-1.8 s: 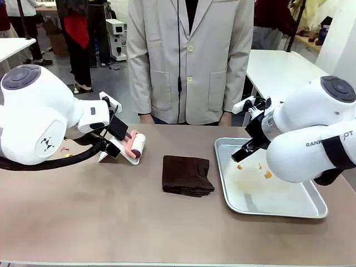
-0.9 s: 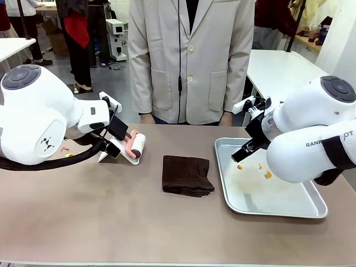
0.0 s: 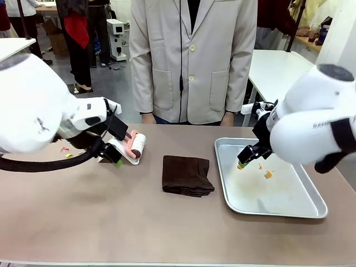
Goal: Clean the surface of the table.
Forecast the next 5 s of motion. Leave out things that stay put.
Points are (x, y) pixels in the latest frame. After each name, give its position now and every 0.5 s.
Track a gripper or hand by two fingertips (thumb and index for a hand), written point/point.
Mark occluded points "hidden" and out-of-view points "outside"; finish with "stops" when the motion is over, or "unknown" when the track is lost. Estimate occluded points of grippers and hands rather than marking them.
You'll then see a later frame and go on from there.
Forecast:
robot's left gripper: (119, 165)/(99, 156) (83, 148)/(64, 149) outside outside outside outside (6, 86)/(5, 108) (67, 91)/(54, 105) (90, 105)/(75, 117) (104, 112)/(88, 123) (108, 114)/(94, 125)
robot's right gripper: (261, 157)/(240, 164) (269, 159)/(252, 148) (332, 146)/(328, 120) outside outside outside (320, 126)/(306, 105) (249, 138)/(224, 130) (220, 161)/(194, 157) (211, 172)/(185, 168) (211, 173)/(185, 168)

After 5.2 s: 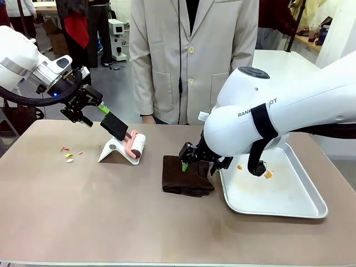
pink lint roller with black handle: (125, 136) (125, 136) (125, 136) (125, 136) (125, 136) (125, 136) (127, 134) (129, 130) (131, 127) (85, 129) (38, 130)
dark brown folded cloth: (186, 176) (186, 176) (186, 176) (186, 176) (186, 176) (185, 176) (184, 174) (182, 171) (180, 168) (215, 159) (250, 149)
robot's left gripper: (108, 114)/(93, 126) (111, 117)/(96, 129) (116, 120)/(102, 132) (118, 121)/(103, 132) (117, 126)/(111, 131) (115, 128)/(114, 129) (118, 127)/(114, 129) (118, 126)/(115, 129) (121, 118)/(119, 121) (108, 108)/(107, 112) (30, 97)/(33, 103)
robot's right gripper: (210, 174)/(184, 169) (222, 169)/(196, 164) (209, 172)/(184, 168) (209, 175)/(184, 172) (204, 176)/(187, 173) (197, 175)/(189, 174) (193, 174)/(189, 173) (193, 174)/(189, 173) (186, 162)/(183, 160) (184, 142)/(183, 139) (231, 146)/(231, 143)

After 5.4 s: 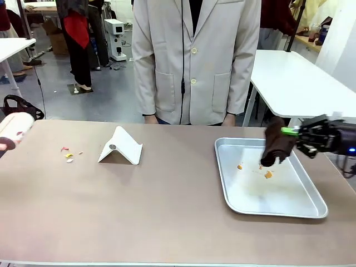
pink lint roller with black handle: (1, 132) (0, 129) (1, 126) (0, 126) (0, 127) (1, 130) (1, 134) (11, 141) (22, 148) (31, 152) (38, 151)
dark brown folded cloth: (278, 142) (329, 159) (332, 162) stops
hand on the left: (159, 128)/(154, 135) (157, 129)/(153, 135) (156, 128)/(152, 135) (155, 104)/(151, 111) (150, 86)/(145, 93) (128, 93)/(119, 105) (107, 100)/(93, 116) (104, 103)/(88, 118) (105, 105)/(87, 117) (105, 106)/(86, 117) (108, 108)/(89, 118)
hand on the right: (222, 128)/(226, 135) (222, 128)/(226, 135) (220, 128)/(224, 135) (220, 128)/(224, 135) (219, 129)/(223, 135) (220, 129)/(224, 135) (221, 129)/(225, 136) (219, 128)/(223, 135) (216, 128)/(221, 134) (213, 127)/(218, 134) (209, 127)/(214, 133)
robot's left gripper: outside outside outside outside outside outside outside outside (8, 147)/(7, 152) (13, 148)/(11, 153) (21, 147)/(18, 152)
robot's right gripper: (284, 134)/(285, 131) (333, 153)/(334, 149) (335, 155)/(336, 152) stops

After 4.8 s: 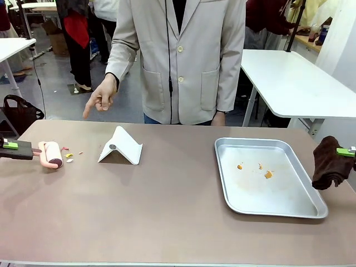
pink lint roller with black handle: (34, 152) (46, 150) (57, 146) (61, 135) (16, 131) (1, 162) (0, 169) stops
dark brown folded cloth: (332, 162) (332, 162) (332, 162) (332, 162) (332, 162) (332, 162) (332, 162) (332, 163) (329, 161) (311, 150) (295, 158)
red paper scrap: (65, 149) hidden hidden (78, 125) (37, 111) (8, 142) (4, 149) stops
yellow paper scrap: (69, 155) hidden hidden (77, 133) (29, 123) hidden hidden hidden hidden hidden hidden
white paper scrap: (70, 161) hidden hidden (78, 139) (25, 132) hidden hidden hidden hidden hidden hidden
hand on the left: (104, 107)/(84, 118) (128, 112)/(122, 115) outside outside (139, 127)/(135, 134) (147, 123)/(143, 130) (152, 122)/(148, 129) (156, 121)/(152, 129) stops
hand on the right: (211, 126)/(216, 133) (206, 127)/(211, 133) (211, 131)/(215, 137) (215, 133)/(218, 139) (214, 127)/(218, 133) (214, 125)/(217, 132) (217, 125)/(221, 132) (220, 124)/(224, 131) stops
robot's left gripper: (16, 148)/(14, 153) (31, 145)/(28, 150) (49, 140)/(46, 145) (47, 129)/(45, 134) outside outside stops
robot's right gripper: (335, 156)/(336, 152) (335, 156)/(336, 152) (335, 156)/(336, 152) (335, 156)/(336, 152) (335, 156)/(336, 152) (335, 156)/(336, 152) (335, 156)/(336, 152) (335, 156)/(336, 152) (337, 155)/(337, 151) (311, 144)/(309, 143) (290, 160)/(288, 159)

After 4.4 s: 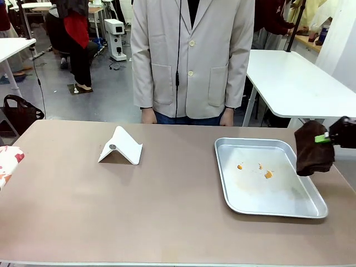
dark brown folded cloth: (314, 149) (298, 156) (283, 164) (266, 170) (246, 171) (241, 173) (246, 171) (261, 168) (271, 167) (263, 164) (264, 149)
hand on the left: (156, 122)/(151, 130) (156, 123)/(151, 130) (156, 123)/(151, 130) (156, 123)/(151, 130) (156, 123)/(152, 130) (157, 123)/(152, 130) (158, 124)/(154, 131) (162, 124)/(158, 131) (166, 124)/(161, 132) stops
robot's right gripper: (317, 143)/(314, 141) (295, 157)/(292, 155) (273, 169)/(270, 168) (259, 169)/(256, 167) (239, 172)/(236, 171) (233, 174)/(231, 173) (238, 172)/(236, 172) (257, 168)/(255, 167) (276, 168)/(273, 166) (265, 162)/(264, 160) (263, 140)/(264, 137)

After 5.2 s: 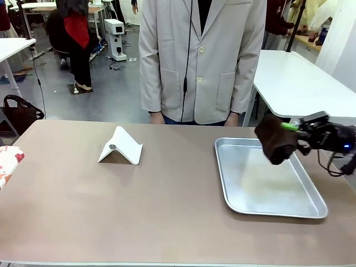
pink lint roller with black handle: (0, 167) (0, 167) (0, 167) (0, 167) (0, 167) (0, 167) (8, 144) (69, 137) (122, 133) (125, 133) (125, 130)
dark brown folded cloth: (276, 139) (335, 140) (346, 146) (347, 147) (347, 147) (347, 147) (322, 135) (246, 147) (185, 159) (187, 161) (183, 159)
red paper scrap: (4, 149) (4, 149) (4, 149) (4, 149) (4, 149) (4, 149) (36, 126) (92, 126) (140, 127) stops
yellow paper scrap: hidden hidden hidden hidden hidden hidden (19, 141) (83, 138) (137, 136) stops
white paper scrap: hidden hidden hidden hidden hidden hidden (12, 151) (79, 147) (136, 144) stops
robot's left gripper: outside outside outside outside outside outside outside (64, 103)/(62, 109) (116, 124)/(112, 128) (112, 122)/(108, 126) (116, 120)/(112, 124)
robot's right gripper: (281, 130)/(283, 126) (341, 131)/(343, 126) outside (355, 138)/outside (355, 138)/outside (355, 138)/outside (318, 124)/(320, 120) (230, 124)/(230, 120) (182, 153)/(181, 150) (184, 151)/(183, 148) (180, 150)/(179, 147)

